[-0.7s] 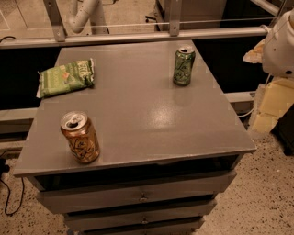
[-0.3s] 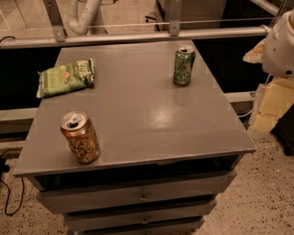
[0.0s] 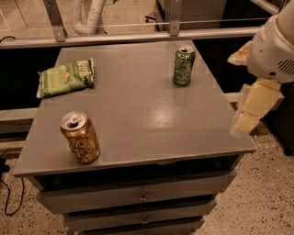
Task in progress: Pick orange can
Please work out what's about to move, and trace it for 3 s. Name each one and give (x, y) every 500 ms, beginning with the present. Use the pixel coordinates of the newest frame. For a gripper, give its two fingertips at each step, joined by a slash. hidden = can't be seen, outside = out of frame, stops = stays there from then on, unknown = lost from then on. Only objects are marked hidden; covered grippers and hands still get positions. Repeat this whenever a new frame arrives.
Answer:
orange soda can: (81, 137) (81, 137) (81, 137) (81, 137) (81, 137) (81, 138) (88, 130)
robot gripper: (236, 135)/(228, 60) (174, 138)/(173, 65) (122, 150)/(130, 78) (85, 162)/(99, 94) (67, 164)/(85, 108) (64, 149)/(79, 119) (72, 139)/(87, 112)

